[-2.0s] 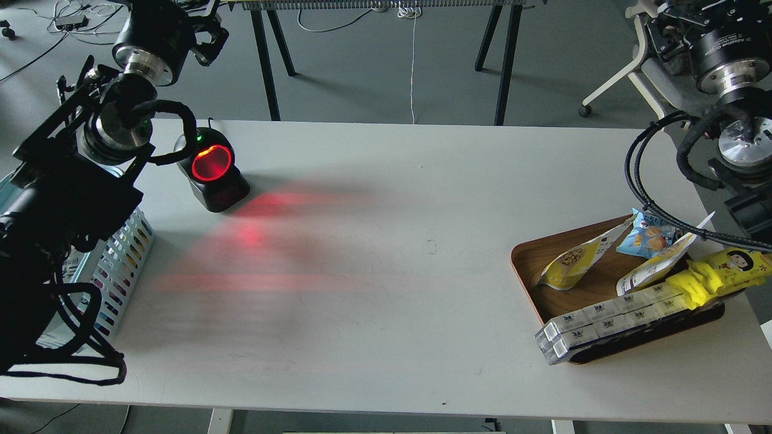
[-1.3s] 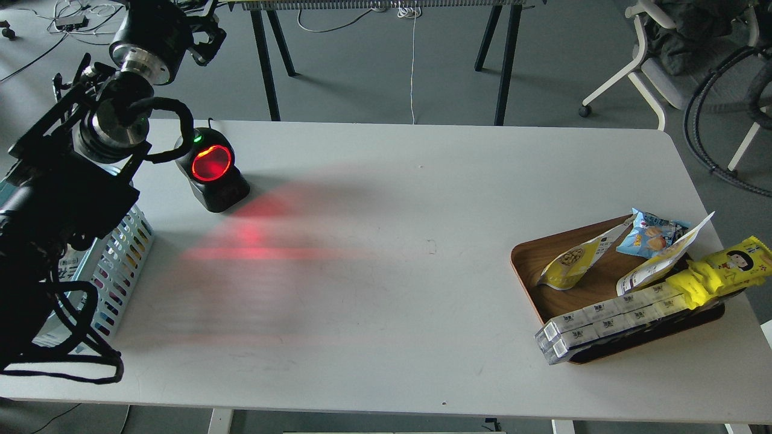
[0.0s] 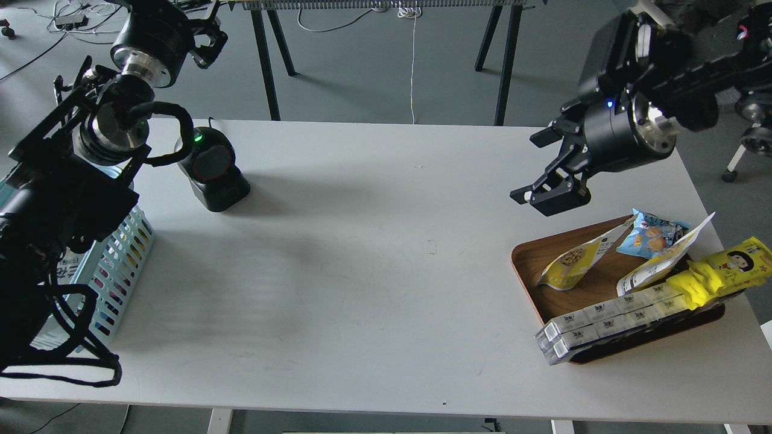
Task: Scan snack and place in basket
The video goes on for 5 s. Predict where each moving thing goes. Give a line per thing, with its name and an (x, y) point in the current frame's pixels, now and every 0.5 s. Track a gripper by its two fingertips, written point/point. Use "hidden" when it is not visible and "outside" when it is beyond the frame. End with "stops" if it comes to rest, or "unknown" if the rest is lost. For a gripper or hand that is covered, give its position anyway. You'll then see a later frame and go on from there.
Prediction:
yellow and white snack pouch: (581, 258) (581, 258) (581, 258) (581, 258) (579, 257) (569, 241) (546, 201) (505, 161) (419, 173) (355, 224) (354, 221)
robot's left gripper: outside/(223, 15) outside/(221, 21) outside/(222, 24) outside/(222, 27) outside/(220, 28) outside/(214, 26) stops
robot's right gripper: (517, 203)/(533, 154) (562, 261)/(569, 210) (593, 263)/(599, 227) (595, 250)/(600, 225) (595, 250)/(596, 242) (582, 230)/(582, 230) (571, 201)/(571, 201) (527, 143)/(527, 143) (441, 148)/(441, 148) (352, 204)/(352, 204) (359, 202)/(359, 202)

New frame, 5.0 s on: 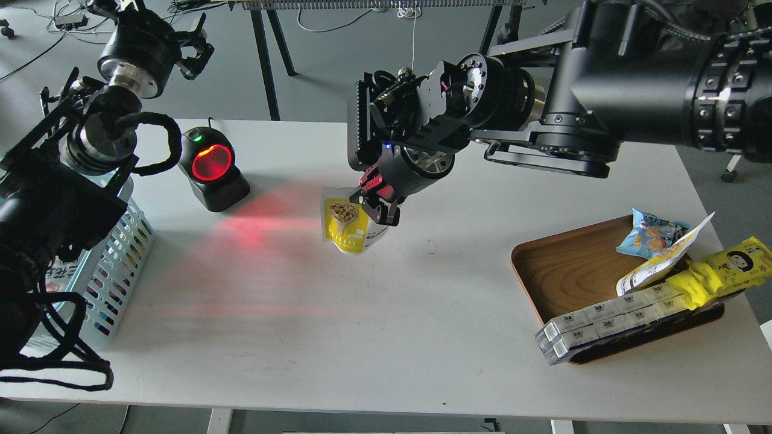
yellow and white snack pouch: (355, 221) (361, 223) (367, 225) (372, 229) stops
robot's left gripper: outside/(209, 28) outside/(207, 31) outside/(207, 34) outside/(205, 34) outside/(196, 31) outside/(188, 26) outside/(194, 17) outside/(198, 2) outside outside (361, 60)/(327, 78)
robot's right gripper: (360, 203)/(360, 203) (367, 203)/(367, 203) (374, 208)/(374, 207) (374, 216)/(374, 205) (336, 228)/(338, 182) (328, 72)/(353, 8) outside outside outside outside outside

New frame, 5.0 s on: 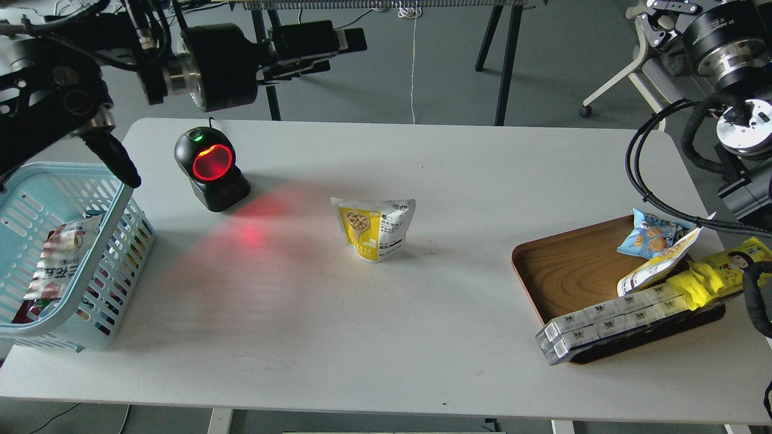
yellow and white snack pouch: (374, 228) (374, 228) (374, 228) (374, 228) (375, 228) (375, 227) (324, 205) (275, 184) (281, 193) stops
robot's left gripper: (356, 53)/(323, 75) (384, 175)/(354, 127) (394, 211)/(379, 175) (381, 214)/(375, 200) (372, 215)/(372, 215) (373, 214)/(373, 214) (332, 188)/(332, 188) (270, 168)/(269, 168) (276, 179)/(276, 179) stops
robot's right gripper: outside outside/(643, 38) outside/(641, 28) outside/(641, 23) outside/(651, 19) outside/(653, 18) outside/(657, 16) outside/(660, 14) outside/(673, 6) outside/(673, 6) outside/(668, 0)

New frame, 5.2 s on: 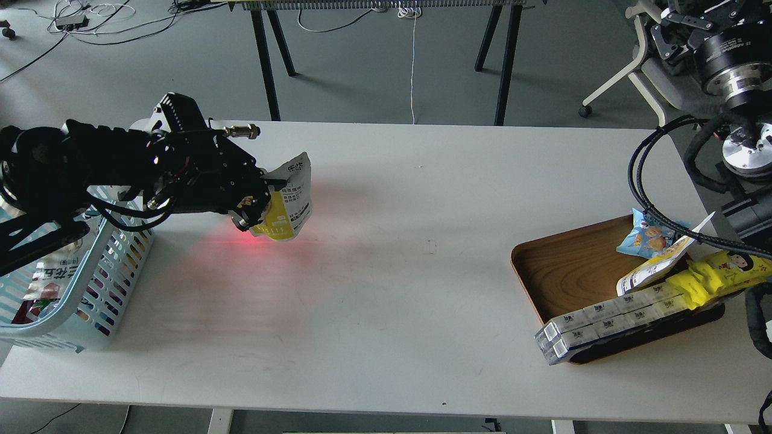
yellow and white snack pouch: (280, 199) (276, 201) (273, 205) (262, 191) (258, 178) (261, 192) (266, 201) (268, 183) (270, 163) (226, 152) (122, 165)
robot's left gripper: (275, 183)/(275, 183) (272, 184)/(272, 184) (270, 191)/(270, 190) (253, 168)/(253, 168) (250, 160)/(250, 160) (254, 175)/(254, 175) (260, 187)/(260, 186) (268, 176)/(268, 176) (268, 150)/(268, 150) (243, 130)/(243, 129) (161, 112)/(161, 111)

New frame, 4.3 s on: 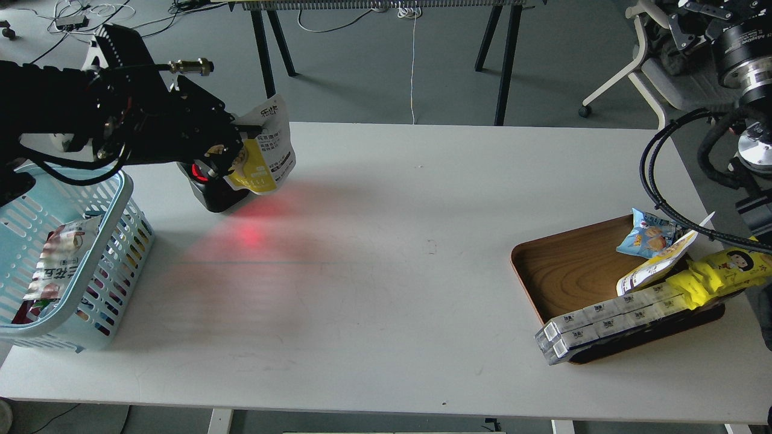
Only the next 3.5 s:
yellow and white snack pouch: (258, 148) (155, 161) (51, 174) (18, 240) (29, 296) (27, 291) stops
robot's left gripper: (249, 129)/(248, 129) (205, 124)/(205, 124) (25, 115)/(25, 115) outside outside outside outside outside

